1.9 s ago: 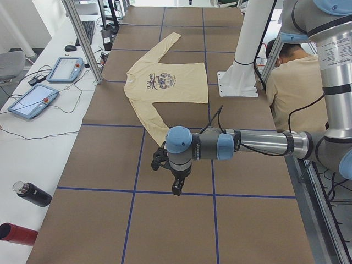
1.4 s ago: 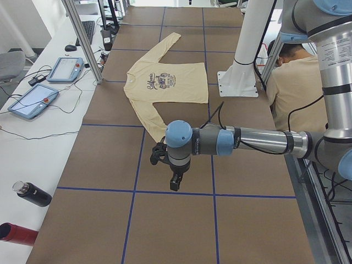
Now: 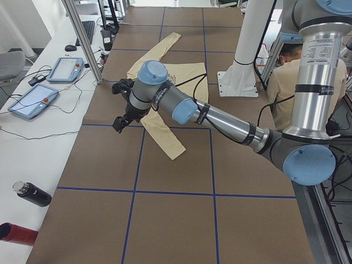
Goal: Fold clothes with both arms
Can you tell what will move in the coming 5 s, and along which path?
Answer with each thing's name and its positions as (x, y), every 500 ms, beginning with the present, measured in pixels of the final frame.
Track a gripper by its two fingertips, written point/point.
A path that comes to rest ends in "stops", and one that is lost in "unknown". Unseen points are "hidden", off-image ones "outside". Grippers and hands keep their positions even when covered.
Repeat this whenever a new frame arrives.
robot's right gripper: (175, 2)/outside (172, 14)/(172, 10) (171, 25)/(172, 21) (173, 30)/(173, 27) (174, 33)/(175, 29) (174, 34)/(175, 31) (173, 35)/(174, 32) (172, 35)/(172, 33) (172, 34)/(172, 34) (164, 32)/(164, 32) (154, 41)/(154, 41)

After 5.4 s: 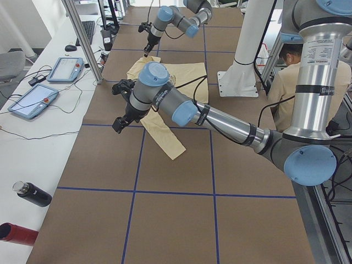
robot's left gripper: (118, 131)/(135, 122) (118, 132)/(135, 123) (118, 132)/(135, 123) (122, 128)/(139, 119) (138, 131)/(152, 122) (155, 138)/(165, 127) (169, 143)/(177, 132) (177, 148)/(184, 138) (180, 151)/(186, 143) (180, 153)/(186, 146) (180, 152)/(185, 147)
robot's right gripper: (146, 56)/(146, 56) (139, 71)/(139, 71) (133, 74)/(139, 70) (129, 66)/(138, 60) (139, 48)/(145, 42) (158, 26)/(160, 20) (170, 15)/(170, 10) (175, 12)/(175, 7) stops

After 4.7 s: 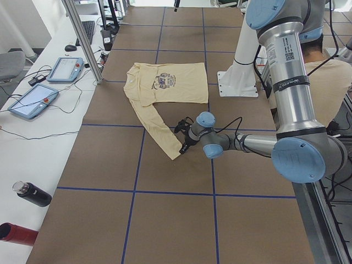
robot's left gripper: (180, 153)/(185, 146) (181, 152)/(184, 147) (181, 152)/(184, 147) (182, 151)/(183, 149) (182, 147)/(182, 147) (177, 137)/(177, 137) (168, 143)/(174, 138) (168, 149)/(176, 142) (171, 151)/(178, 145) (171, 152)/(179, 145) (174, 151)/(181, 145)

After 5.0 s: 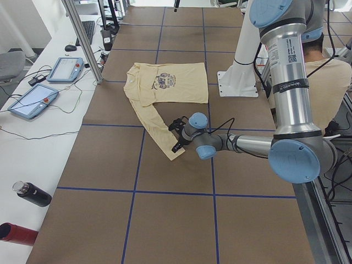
yellow long-sleeve shirt: (162, 92) (162, 92) (162, 92) (162, 92) (163, 92) (163, 91) (162, 89) (163, 86) stops
robot's left gripper: (174, 151)/(181, 145) (175, 151)/(182, 145) (176, 150)/(181, 146) (177, 150)/(180, 146) (178, 146)/(178, 145) (177, 131)/(177, 131) (160, 101)/(160, 101) (152, 69)/(152, 69) (146, 54)/(146, 53) (153, 51)/(153, 51) (154, 52)/(156, 45)

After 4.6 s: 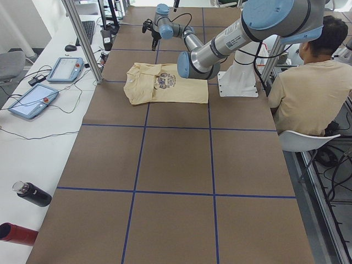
robot's left gripper: (153, 51)/(154, 49) (154, 53)/(157, 45) (157, 66)/(163, 58) (168, 82)/(175, 73) (185, 94)/(190, 84) (200, 102)/(202, 92) (203, 105)/(203, 97) (204, 103)/(205, 100) (206, 98)/(206, 97) (209, 93)/(209, 93) (209, 94)/(209, 94)
robot's right gripper: (174, 12)/(174, 7) (173, 12)/(173, 7) (173, 15)/(175, 12) (180, 28)/(182, 25) (191, 39)/(193, 35) (196, 45)/(198, 40) (196, 45)/(198, 40) (196, 45)/(198, 40) (197, 46)/(199, 41) (197, 54)/(199, 50) (199, 57)/(201, 54)

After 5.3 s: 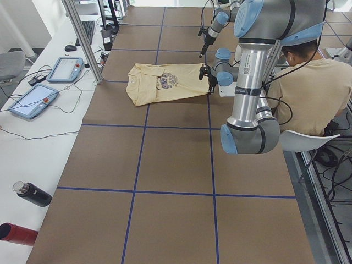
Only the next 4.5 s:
yellow long-sleeve shirt: (165, 82) (165, 82) (165, 82) (165, 82) (167, 82) (169, 81) (176, 79) (183, 77) (179, 78) (175, 80)
robot's left gripper: (209, 94)/(209, 94) (209, 93)/(209, 93) (209, 93)/(209, 92) (209, 93)/(209, 93) (209, 93)/(209, 93) (209, 91)/(209, 91) (216, 80)/(216, 79) (221, 74)/(221, 74) (194, 79)/(194, 79) (172, 79)/(172, 79)
robot's right gripper: (200, 59)/(201, 55) (201, 62)/(202, 59) (202, 64)/(203, 61) (202, 65)/(203, 63) (203, 65)/(203, 64) (202, 62)/(202, 62) (210, 43)/(210, 43) (215, 34)/(215, 34) (196, 44)/(196, 44) (177, 40)/(178, 40)

